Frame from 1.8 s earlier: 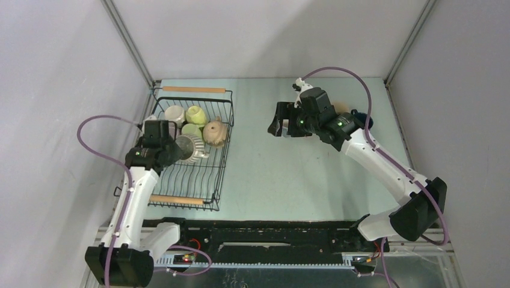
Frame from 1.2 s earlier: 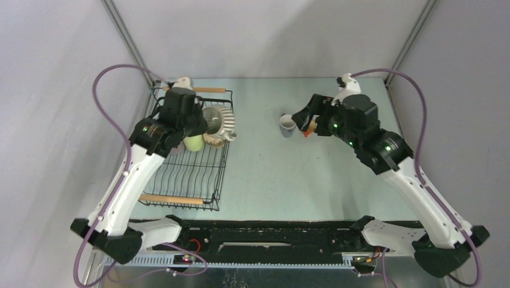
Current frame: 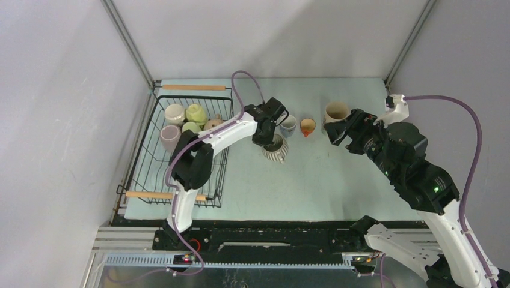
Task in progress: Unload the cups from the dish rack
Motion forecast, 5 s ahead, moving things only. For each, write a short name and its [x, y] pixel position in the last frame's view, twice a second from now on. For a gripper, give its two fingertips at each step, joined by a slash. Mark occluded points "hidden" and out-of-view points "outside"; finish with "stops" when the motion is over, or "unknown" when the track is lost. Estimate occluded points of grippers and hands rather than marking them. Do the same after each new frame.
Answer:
robot's left gripper: [264, 146]/[264, 146] [263, 146]/[263, 146] [263, 146]/[266, 147] [262, 139]/[275, 143] [250, 120]/[274, 123] [198, 123]/[223, 119] [176, 134]/[199, 124] [179, 137]/[200, 130] [179, 130]/[199, 123] [183, 132]/[200, 126] [184, 133]/[200, 127]
robot's right gripper: [326, 124]/[347, 130] [323, 126]/[344, 132] [322, 128]/[344, 133] [322, 128]/[344, 134] [320, 128]/[342, 133] [312, 129]/[335, 134] [306, 130]/[328, 134] [305, 133]/[327, 136] [306, 134]/[328, 136] stops

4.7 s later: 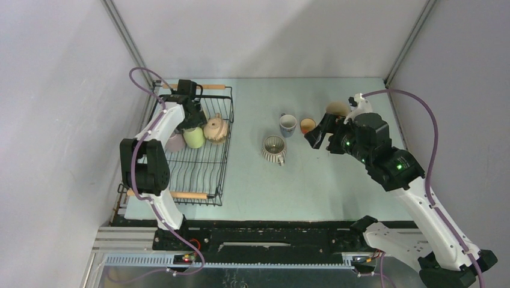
light green mug: [193, 135] [193, 138] [192, 142] [192, 144] [192, 144] [190, 146] [189, 152] [190, 153] [196, 140] [205, 133] [213, 130]
robot's left gripper: [183, 132]/[200, 127] [183, 135]/[200, 129] [183, 140]/[199, 133] [182, 142]/[199, 135] [182, 147]/[201, 140] [182, 147]/[199, 141] [177, 154]/[195, 148] [177, 154]/[196, 148] [183, 140]/[203, 134] [192, 133]/[211, 126] [201, 133]/[219, 125]
robot's right gripper: [307, 134]/[329, 137] [306, 137]/[328, 140] [304, 137]/[325, 140] [302, 136]/[323, 139] [301, 138]/[322, 140] [297, 139]/[318, 141] [288, 141]/[308, 142] [269, 141]/[286, 141] [247, 139]/[261, 140] [232, 136]/[244, 137] [224, 134]/[234, 134]

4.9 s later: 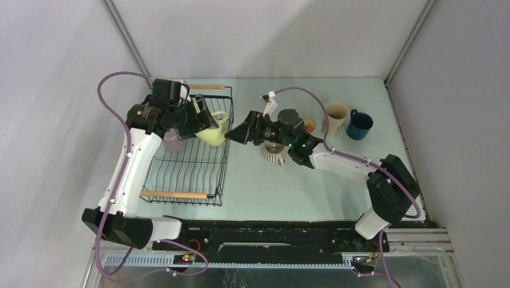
light green mug: [211, 131] [219, 127] [228, 120] [234, 118] [240, 115] [250, 116] [268, 121] [301, 134] [311, 145] [306, 149] [304, 149]
robot's left gripper: [199, 134]/[217, 125] [209, 130]/[224, 120] [223, 127]/[235, 115] [231, 123]/[239, 108] [233, 124]/[241, 107] [235, 119]/[241, 105] [227, 119]/[236, 108] [219, 135]/[238, 132] [210, 139]/[232, 140] [206, 143]/[228, 143] [205, 142]/[228, 142]
robot's right gripper: [225, 135]/[235, 135] [222, 129]/[229, 129] [227, 127]/[231, 127] [233, 120]/[233, 120] [236, 120]/[237, 120] [244, 119]/[245, 118] [260, 128]/[261, 128] [299, 143]/[301, 144] [300, 154]/[302, 154] [295, 153]/[297, 153] [293, 153]/[295, 153]

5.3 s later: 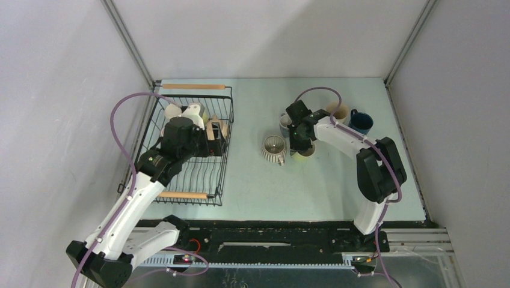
pink mug with black handle: [174, 139] [174, 139] [174, 139] [174, 139] [174, 139] [174, 139] [174, 139] [174, 139] [175, 139] [178, 141] [184, 146]
robot's left gripper: [204, 142]/[227, 143] [203, 144]/[226, 144] [203, 144]/[226, 144] [203, 144]/[226, 144] [195, 147]/[218, 143] [169, 145]/[191, 133] [160, 142]/[180, 130] [159, 138]/[179, 128] [163, 140]/[182, 130] [167, 142]/[184, 132] [175, 151]/[193, 141]
robot's right gripper: [293, 153]/[295, 153] [290, 150]/[294, 150] [287, 148]/[294, 148] [287, 146]/[297, 146] [284, 137]/[306, 136] [283, 142]/[306, 140] [281, 143]/[303, 141] [283, 144]/[304, 141] [282, 145]/[303, 142] [281, 145]/[302, 142] [278, 146]/[298, 143]

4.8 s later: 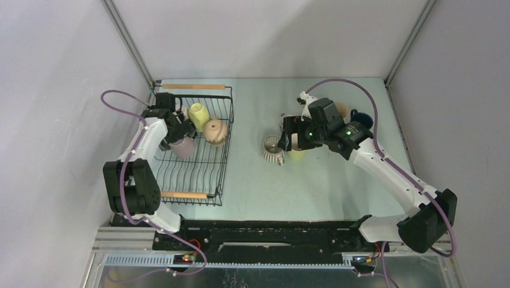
pink mug with black handle: [182, 145] [188, 150] [188, 150] [186, 149] [186, 146] [196, 139] [205, 132] [214, 125] [219, 118] [224, 111] [228, 109]
robot's left gripper: [171, 147]/[189, 136] [177, 151]/[197, 142] [178, 154]/[197, 146] [175, 153]/[195, 145] [176, 151]/[197, 142] [183, 137]/[204, 127] [197, 132]/[216, 121] [206, 130]/[223, 118] [215, 122]/[228, 108] [222, 122]/[233, 107] [228, 117]/[236, 101]
robot's right gripper: [279, 145]/[299, 143] [277, 146]/[298, 143] [277, 147]/[297, 144] [275, 146]/[295, 143] [257, 143]/[275, 139] [233, 136]/[248, 131] [225, 135]/[238, 129] [220, 129]/[231, 124] [219, 124]/[228, 120] [221, 121]/[226, 117] [224, 116]/[224, 116]

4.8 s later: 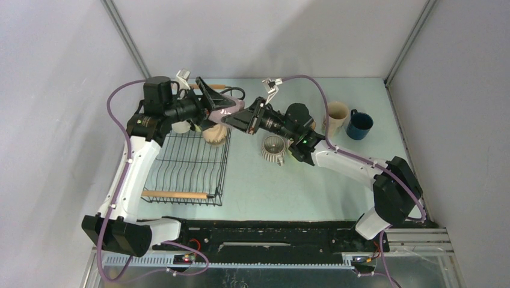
pink mug with black handle: [227, 110] [230, 108] [238, 107] [257, 105] [296, 122] [324, 142] [329, 147] [327, 146] [325, 147] stops
robot's left gripper: [226, 119]/[235, 104] [230, 118]/[237, 101] [235, 117]/[241, 102] [236, 112]/[241, 98] [231, 119]/[240, 111] [228, 134]/[246, 134] [223, 141]/[243, 143] stops
robot's right gripper: [223, 119]/[224, 118] [225, 116]/[226, 116] [233, 116]/[233, 116] [248, 113]/[248, 113] [286, 126]/[287, 126] [317, 148]/[318, 148] [320, 153]/[321, 153] [318, 148]/[319, 148] [316, 151]/[317, 151] stops

